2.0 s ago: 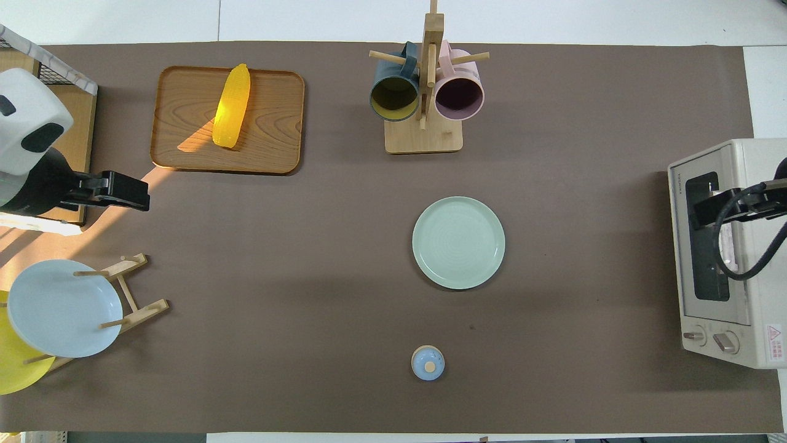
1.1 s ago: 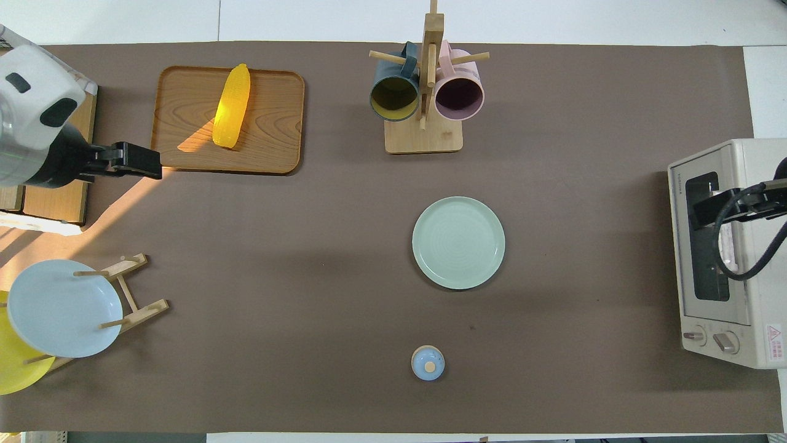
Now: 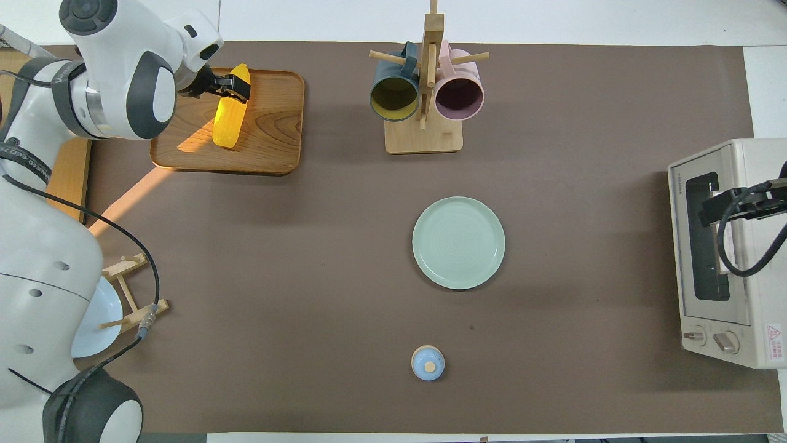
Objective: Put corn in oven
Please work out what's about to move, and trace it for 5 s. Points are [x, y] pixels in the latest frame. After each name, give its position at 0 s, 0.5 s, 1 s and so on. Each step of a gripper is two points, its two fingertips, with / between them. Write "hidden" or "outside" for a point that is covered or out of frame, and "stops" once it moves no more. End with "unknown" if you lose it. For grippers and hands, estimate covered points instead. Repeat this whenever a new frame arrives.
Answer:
yellow corn cob: [231, 106] [231, 106] [231, 106] [233, 105] [237, 118] [311, 195] [402, 254] [455, 260] [464, 252] [461, 245] [458, 240]
toaster oven door with glass window: [710, 235] [710, 235] [710, 235] [710, 235] [710, 235] [684, 236] [651, 238] [638, 241] stops
robot's left gripper: [241, 96]/[198, 92] [251, 101]/[211, 93] [252, 105]/[213, 97] [247, 109]/[224, 103] [247, 111]/[220, 111] [323, 193]/[293, 196] [419, 250]/[390, 255] [472, 257]/[445, 262] [481, 244]/[455, 249] [474, 238]/[448, 243] [480, 234]/[437, 243]
robot's right gripper: [759, 210]/[705, 218] [730, 221]/[728, 221] [728, 234]/[727, 234] [730, 238]/[729, 238] [729, 240]/[729, 240] [691, 240]/[690, 240] [612, 237]/[611, 237] [589, 239]/[589, 239] [576, 228]/[576, 228] [574, 201]/[566, 201] [570, 196]/[547, 197]

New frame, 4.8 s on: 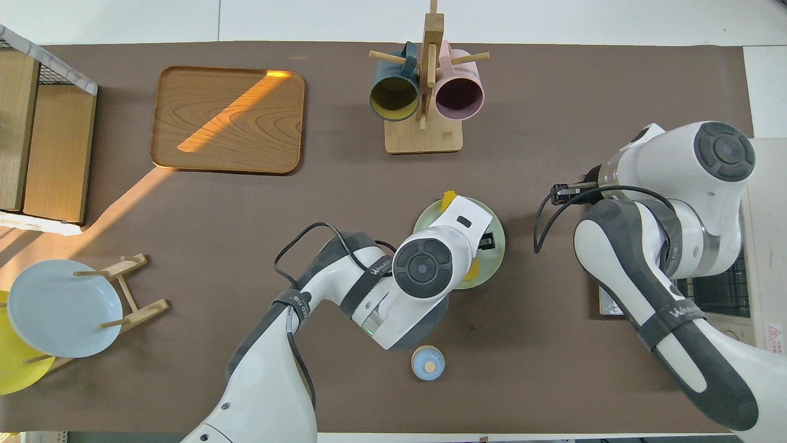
yellow corn cob: [459, 239] [456, 241] [456, 241] [456, 241] hidden [470, 223] [547, 201] [647, 208] [730, 218] hidden hidden
pale green plate: [459, 242] [459, 242] [459, 242] [459, 242] [459, 241] [466, 226] [527, 206] [630, 212] [707, 217] hidden hidden
robot's left gripper: [479, 236]/[441, 244] [470, 223]/[427, 233] [369, 172]/[320, 181] [296, 151]/[246, 157] [237, 148]/[184, 149] [209, 151]/[156, 151] [163, 166]/[102, 163] [145, 179]/[80, 175] [137, 188]/[69, 184] [141, 196]/[74, 192] [144, 211]/[78, 206]
robot's right gripper: [577, 198]/[554, 199] [555, 195]/[532, 196] [532, 199]/[510, 199] [437, 218]/[414, 218] [420, 226]/[399, 226] [425, 224]/[423, 224] [482, 204]/[480, 205] [580, 197]/[579, 197] [656, 217]/[654, 217] [666, 225]/[664, 225] [671, 223]/[654, 224]

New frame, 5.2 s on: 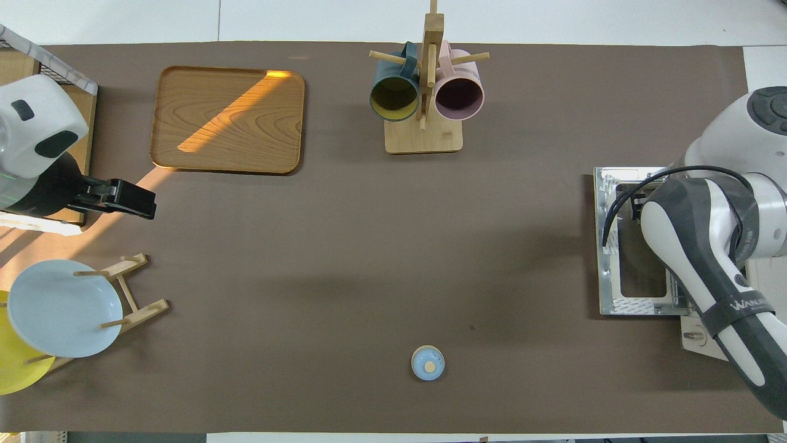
pale green plate: hidden [726, 233] [726, 233] [726, 233] [726, 233] [732, 232] [743, 231] stops
toaster oven door with glass window: [637, 241] [637, 241] [637, 241] [637, 241] [644, 240] [678, 237] [709, 235] stops
robot's right gripper: [670, 217]/[640, 219] [607, 209]/[607, 209] [580, 228]/[580, 228] [585, 236]/[585, 236] [594, 235]/[593, 235] [670, 222]/[669, 222] [721, 224]/[721, 225] [751, 235]/[747, 235] [749, 225]/[713, 230] [755, 212]/[690, 223] [755, 218]/[690, 229]

